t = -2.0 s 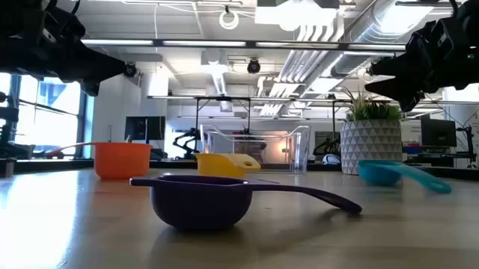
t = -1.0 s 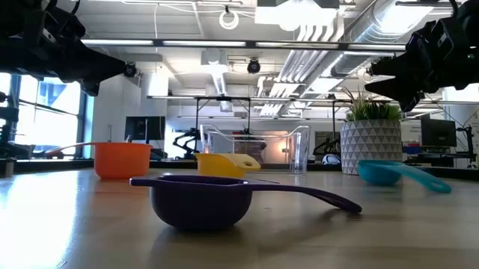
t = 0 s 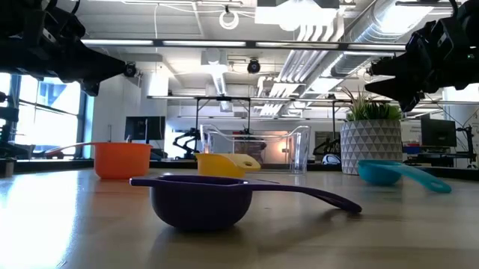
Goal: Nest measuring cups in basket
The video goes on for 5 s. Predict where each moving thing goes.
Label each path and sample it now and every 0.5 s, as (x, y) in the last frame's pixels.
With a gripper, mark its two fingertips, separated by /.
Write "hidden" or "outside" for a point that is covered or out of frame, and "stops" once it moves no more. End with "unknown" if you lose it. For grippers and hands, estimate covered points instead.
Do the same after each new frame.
robot's left gripper: (127, 69)/(126, 67) (127, 69)/(126, 67) (127, 69)/(126, 67) (127, 69)/(126, 67) (127, 69)/(126, 67) (127, 70)/(126, 67) (128, 59)/(127, 56) outside outside outside outside

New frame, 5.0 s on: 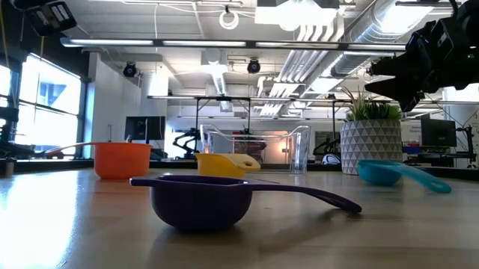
red measuring cup: hidden hidden hidden hidden hidden hidden (1, 115) (49, 108) (102, 104) (113, 116) (114, 132)
robot's left gripper: outside (4, 42)/outside (27, 80)/(4, 63) outside outside outside outside (95, 91)/(95, 91) (140, 97)/(140, 97) (144, 111)/(144, 111) (145, 126)/(144, 126)

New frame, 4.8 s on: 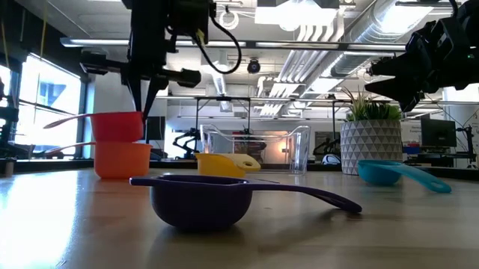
red measuring cup: (112, 127) (116, 139) (117, 141) (117, 152) stops
robot's left gripper: (142, 122)/(142, 122) (146, 133)/(146, 133) (147, 134)/(146, 134) (150, 134)/(145, 134) (134, 120)/(131, 120) (128, 106)/(128, 105) (105, 136)/(106, 135) (85, 157)/(86, 158) (75, 161)/(75, 162) (69, 156)/(70, 156) (117, 79)/(119, 77)

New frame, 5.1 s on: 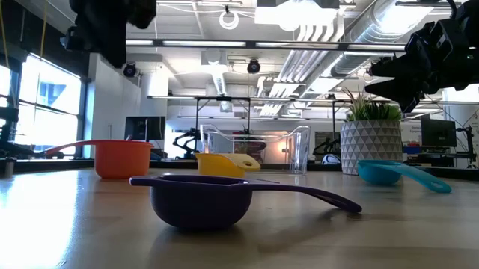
red measuring cup: (117, 155) (117, 155) (117, 155) (117, 155) (117, 155) (117, 155) (123, 155) (131, 155) stops
orange measuring cup: (117, 159) (117, 159) (117, 159) (117, 159) (117, 159) (117, 159) (124, 159) (132, 160) stops
robot's left gripper: (121, 67)/(123, 64) (81, 69)/(83, 68) (64, 85)/(65, 85) (54, 112)/(56, 112) (60, 136)/(62, 137) (76, 150)/(79, 150) (86, 159)/(88, 158) (105, 169)/(107, 167) (103, 156)/(106, 154) (106, 114)/(107, 112) (110, 102)/(111, 100)
robot's right gripper: (370, 76)/(364, 91) (367, 58)/(362, 79) (378, 1)/(368, 27) (339, 7)/(338, 30) (292, 40)/(299, 61) (264, 66)/(276, 85) (256, 81)/(270, 100) (257, 83)/(271, 101) (254, 75)/(267, 94) (253, 62)/(267, 79) (237, 55)/(253, 77)

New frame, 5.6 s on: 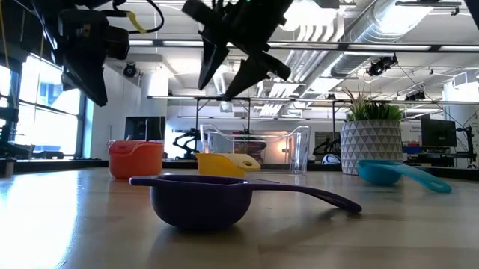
yellow measuring cup: (225, 165) (225, 165) (225, 165) (227, 164) (208, 145) (156, 81) (155, 75) (150, 74) (135, 108) (136, 130) (136, 140)
robot's left gripper: (104, 105)/(105, 103) (103, 105)/(104, 104) (104, 105)/(104, 104) (103, 105)/(104, 104) (92, 102)/(92, 100) (92, 85)/(92, 83) (89, 62)/(89, 59) (88, 56)/(87, 53) (88, 57)/(87, 54) (85, 60)/(84, 57) (85, 60)/(85, 57)
robot's right gripper: (202, 92)/(225, 102) (218, 138)/(241, 143) (234, 159)/(256, 159) (244, 167)/(247, 167) (222, 147)/(222, 147) (176, 91)/(176, 91) (171, 85)/(171, 85) (167, 85)/(167, 85) (152, 122)/(152, 122) (155, 138)/(155, 138) (155, 137)/(161, 141)

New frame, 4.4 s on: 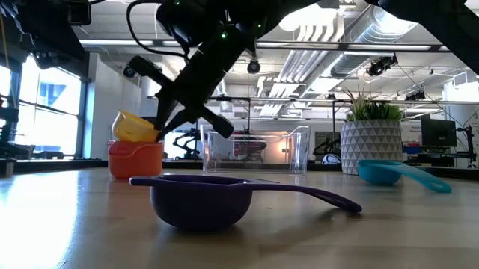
red measuring cup: (135, 155) (135, 155) (134, 155) (134, 155) (134, 155) (134, 155) (140, 155) (160, 155) (191, 155) stops
orange measuring cup: (135, 160) (135, 160) (134, 160) (134, 160) (134, 160) (134, 160) (140, 160) (160, 161) (192, 161) stops
yellow measuring cup: (135, 129) (136, 138) (137, 146) (137, 150) (137, 151) (137, 151) (143, 151) (163, 151) (195, 152) stops
robot's left gripper: (85, 60)/(84, 57) (85, 60)/(85, 57) (84, 60)/(84, 57) (85, 60)/(85, 57) (79, 94)/(80, 92) (92, 118)/(94, 117) (98, 147)/(100, 147) (133, 165)/(136, 164) (161, 162)/(164, 160) (149, 126)/(151, 125) (145, 91)/(146, 90)
robot's right gripper: (156, 139)/(156, 139) (155, 137)/(159, 141) (156, 136)/(163, 141) (171, 107)/(178, 111) (190, 71)/(196, 74) (199, 76)/(205, 78) (220, 81)/(225, 83) (233, 80)/(236, 81) (240, 84)/(244, 85) (236, 81)/(240, 83) (225, 70)/(230, 73)

